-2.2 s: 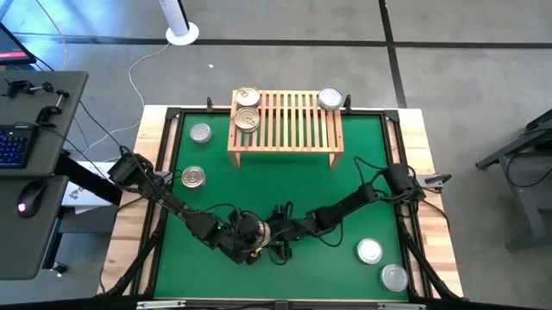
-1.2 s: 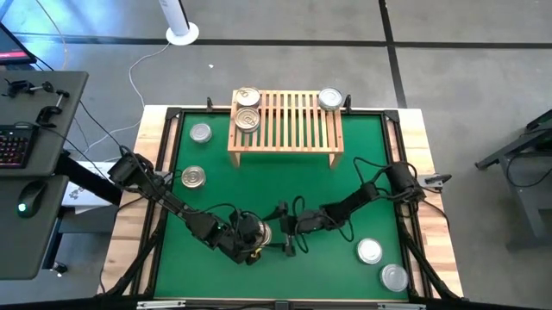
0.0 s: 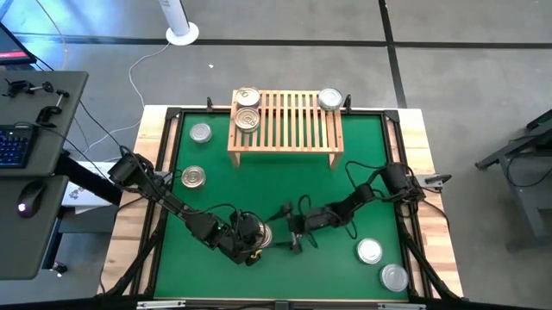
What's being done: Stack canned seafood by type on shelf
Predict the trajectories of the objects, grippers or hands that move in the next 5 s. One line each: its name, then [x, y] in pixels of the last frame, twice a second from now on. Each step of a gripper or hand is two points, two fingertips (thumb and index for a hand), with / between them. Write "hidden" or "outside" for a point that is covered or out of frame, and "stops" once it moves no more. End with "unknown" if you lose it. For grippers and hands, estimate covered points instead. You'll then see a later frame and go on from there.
gold pull-tab can: [260, 234] [260, 234] [256, 236] [252, 237] [251, 238] [253, 237] [256, 235] [261, 231] [260, 204] [248, 166] [245, 146]
robot's left gripper: [259, 236]/[259, 236] [260, 235]/[260, 235] [259, 236]/[259, 236] [260, 236]/[260, 236] [227, 237]/[227, 237] [250, 243]/[250, 243] [249, 241]/[249, 241] [241, 234]/[241, 234] [236, 231]/[236, 231] [236, 217]/[236, 217] [229, 193]/[229, 193]
robot's right gripper: [269, 244]/[265, 221] [267, 246]/[263, 223] [260, 250]/[255, 227] [256, 251]/[251, 230] [258, 250]/[254, 229] [257, 252]/[252, 231] [256, 250]/[252, 228] [262, 247]/[258, 226] [269, 230]/[267, 206] [244, 167]/[249, 144] [241, 155]/[252, 136]

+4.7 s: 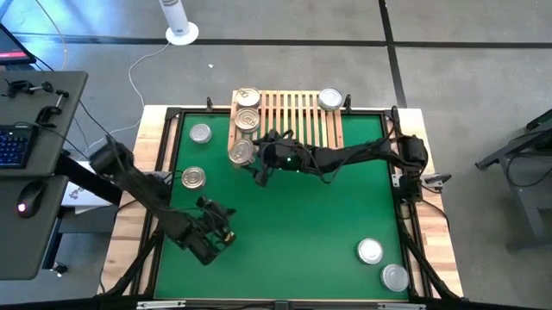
gold pull-tab can: [241, 152] [247, 141] [247, 141] [248, 141] [249, 140] [247, 139] stops
robot's left gripper: [235, 210]/[235, 210] [229, 174]/[229, 174] [244, 151]/[244, 151] [248, 145]/[248, 145] [246, 144]/[246, 144] [243, 141]/[243, 141] [238, 147]/[238, 147] [244, 155]/[244, 155] [247, 152]/[247, 152] [248, 149]/[248, 149] [243, 166]/[243, 166]
robot's right gripper: [241, 165]/[248, 143] [241, 154]/[253, 136] [241, 156]/[253, 139] [243, 158]/[254, 140] [251, 163]/[260, 144] [256, 171]/[263, 149] [252, 178]/[257, 156] [254, 183]/[258, 160] [254, 188]/[258, 164] [258, 187]/[263, 163] [265, 197]/[270, 175]

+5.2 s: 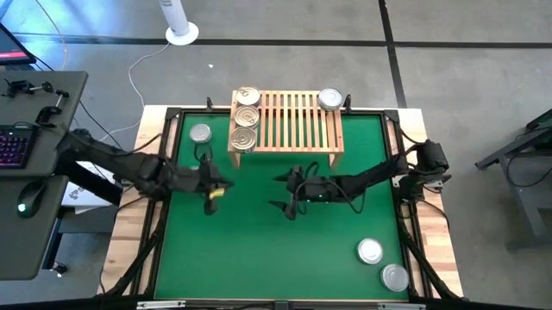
gold pull-tab can: hidden [193, 177] hidden hidden hidden [253, 219] [253, 219] [253, 220] [252, 224] stops
robot's left gripper: [235, 183]/[235, 183] [202, 188]/[202, 188] [200, 175]/[200, 175] [203, 179]/[203, 179] [238, 203]/[238, 203] [245, 213]/[245, 213] [239, 218]/[239, 218] [247, 215]/[247, 215] [254, 209]/[254, 209] [243, 210]/[243, 210] [230, 208]/[230, 208]
robot's right gripper: [267, 201]/[273, 180] [268, 205]/[272, 183] [270, 219]/[273, 196] [273, 229]/[274, 206] [278, 234]/[279, 211] [275, 236]/[276, 214] [268, 232]/[270, 211] [258, 233]/[259, 211] [252, 233]/[254, 212] [251, 233]/[253, 214] [256, 236]/[258, 218]

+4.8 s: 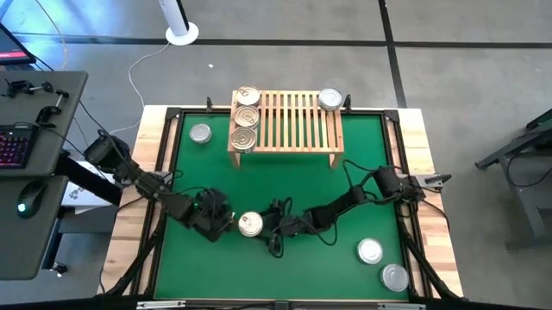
gold pull-tab can: [250, 224] [253, 225] [254, 224] [256, 223] [260, 200] [265, 162] [271, 124] [273, 105] stops
robot's left gripper: [231, 207]/[231, 207] [235, 218]/[235, 218] [243, 224]/[243, 224] [246, 221]/[246, 221] [241, 220]/[241, 220] [236, 215]/[236, 215] [238, 212]/[238, 212] stops
robot's right gripper: [253, 236]/[256, 216] [259, 235]/[261, 218] [258, 237]/[259, 216] [256, 236]/[255, 214] [256, 231]/[259, 211] [264, 226]/[266, 204] [269, 156]/[276, 135] [267, 114]/[278, 99] [272, 116]/[283, 100] stops

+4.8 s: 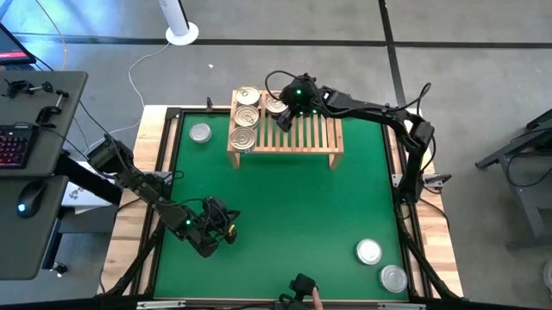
hand on the right: [301, 308]/[315, 288] [300, 308]/[313, 290] [299, 308]/[311, 291] [296, 308]/[308, 291] [295, 308]/[308, 287] [303, 308]/[315, 288] [314, 308]/[327, 290] [317, 307]/[330, 286] [309, 306]/[319, 287] stops
robot's left gripper: [240, 213]/[240, 213] [240, 213]/[240, 213] [257, 198]/[257, 198] [263, 113]/[263, 113] [271, 97]/[271, 97] [269, 100]/[269, 100] [267, 98]/[267, 98] [272, 92]/[272, 92] [267, 92]/[267, 92] [260, 104]/[260, 104] [256, 115]/[256, 115]
robot's right gripper: [272, 118]/[283, 102] [270, 114]/[281, 98] [273, 116]/[282, 100] [269, 115]/[277, 98] [269, 115]/[277, 97] [273, 115]/[281, 97] [285, 117]/[292, 98] [287, 113]/[295, 95] [282, 113]/[289, 98] [278, 109]/[283, 99] [280, 106]/[285, 96]

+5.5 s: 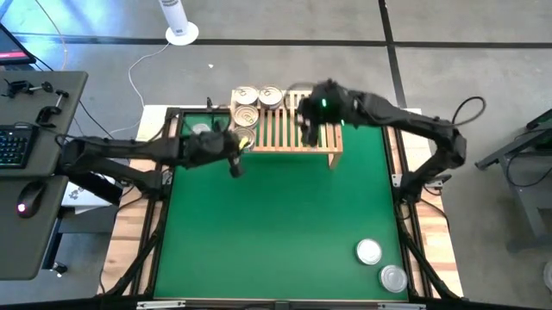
silver can: [369, 251] [369, 251] [369, 251] [358, 245] [314, 219] [312, 215] [312, 213] [308, 206] [304, 209] [303, 216] [301, 219]
robot's left gripper: [250, 141]/[250, 141] [250, 183]/[250, 183] [254, 200]/[254, 200] [265, 216]/[265, 216] [266, 220]/[266, 220] [276, 213]/[276, 213] [294, 213]/[294, 213] [298, 212]/[298, 212] [295, 220]/[295, 220] [272, 211]/[272, 211] [284, 216]/[284, 216]
robot's right gripper: [295, 123]/[299, 109] [315, 193]/[319, 179] [357, 255]/[365, 245] [354, 258]/[364, 250] [305, 237]/[310, 224] [325, 234]/[332, 222] [317, 222]/[326, 203] [304, 219]/[310, 199] [299, 221]/[306, 204] [303, 233]/[309, 215] [305, 232]/[311, 216]

